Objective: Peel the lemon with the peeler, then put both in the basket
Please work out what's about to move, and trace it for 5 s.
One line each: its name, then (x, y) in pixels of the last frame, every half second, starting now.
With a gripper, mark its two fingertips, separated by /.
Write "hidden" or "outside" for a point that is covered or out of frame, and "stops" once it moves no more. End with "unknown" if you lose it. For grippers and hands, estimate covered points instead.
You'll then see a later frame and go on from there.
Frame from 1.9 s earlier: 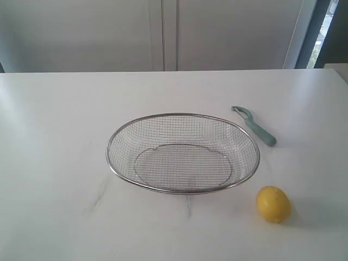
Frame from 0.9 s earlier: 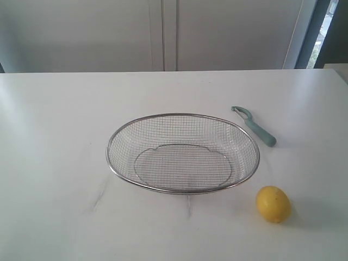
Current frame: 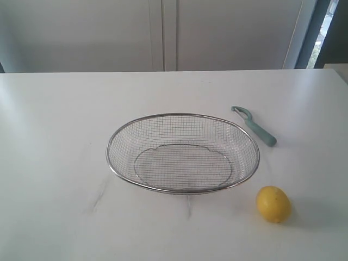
robot's right gripper: outside outside outside outside outside outside (336, 136)/(336, 136) (309, 96)/(309, 96) (290, 93)/(290, 93) (271, 112)/(275, 110) (257, 123)/(274, 114)

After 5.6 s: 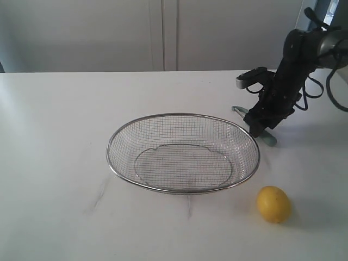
teal peeler: (254, 126) (255, 127) (255, 129) (260, 119) (267, 103) (276, 81) (290, 68) (303, 78) (315, 86) (317, 92) (314, 95)
robot's right gripper: (252, 136)/(268, 128) (250, 140)/(263, 132) (258, 142)/(266, 137) (264, 134)/(272, 129) (267, 118)/(276, 114) (273, 91)/(284, 87) (288, 82)/(300, 78) (302, 95)/(315, 90) (314, 101)/(328, 96) (312, 113)/(326, 108) (311, 114)/(326, 110)

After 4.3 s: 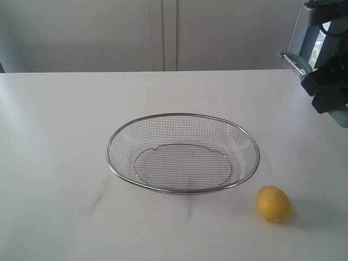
robot's right gripper: (315, 109)/(330, 104) (311, 114)/(326, 110) stops

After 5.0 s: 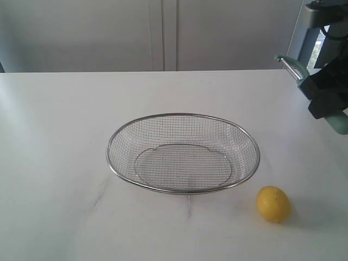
teal peeler: (314, 95) (314, 95) (314, 95) (314, 95) (314, 95) (314, 95) (314, 95) (314, 90) (319, 82) (334, 79) (346, 76)
robot's left gripper: outside outside outside outside (20, 145)/(22, 146) (155, 173)/(157, 176) (239, 191)/(240, 194) (258, 191)/(260, 194) (278, 193)/(281, 211) (279, 187)/(275, 255) (286, 181)/(282, 248)
robot's right gripper: (311, 114)/(326, 110) (311, 114)/(326, 110) (311, 114)/(326, 110) (311, 114)/(326, 110) (311, 114)/(326, 110) (311, 114)/(326, 110) (311, 114)/(326, 110) (311, 114)/(326, 110) (316, 101)/(334, 99) outside outside

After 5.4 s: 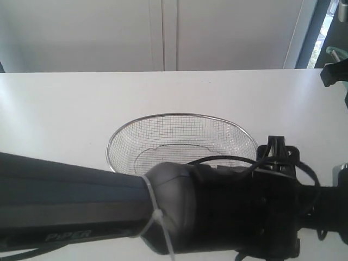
yellow lemon: hidden (273, 204) (273, 204) hidden hidden hidden hidden hidden hidden (272, 171) (226, 140)
robot's left gripper: (280, 165)/(287, 233) (290, 190)/(300, 260) (282, 186)/(292, 249) (275, 181)/(286, 241) (275, 180)/(287, 238) (275, 183)/(287, 241) (274, 183)/(287, 241) (272, 191)/(280, 232) (270, 189)/(278, 230) (271, 159)/(282, 203) (225, 128)/(236, 169)

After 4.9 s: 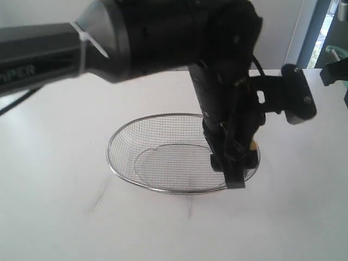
teal peeler: (346, 74) (344, 75) (332, 82) (293, 81) (284, 78) (283, 78) (251, 92) (197, 114) (170, 132) (158, 138) (156, 136)
yellow lemon: (239, 141) (173, 133) (106, 147) (102, 147) (105, 146) (106, 143) (107, 145) (107, 149) (107, 150) (113, 145) (118, 136)
robot's left gripper: (232, 135)/(243, 177) (169, 125)/(179, 160) (98, 139)/(107, 178) (105, 134)/(116, 174) (106, 135)/(117, 174) (106, 133)/(117, 173) (107, 132)/(119, 171) (106, 139)/(118, 177) (107, 139)/(119, 176) (112, 134)/(126, 170) (116, 124)/(133, 157)
robot's right gripper: outside (345, 102)/outside (322, 98)/(340, 98) (277, 100)/(291, 101) (275, 96)/(288, 96) (275, 96)/(288, 96) (275, 102)/(288, 102) (204, 132)/(212, 127) (173, 169)/(182, 159) (166, 176)/(178, 165) (159, 171)/(172, 161)

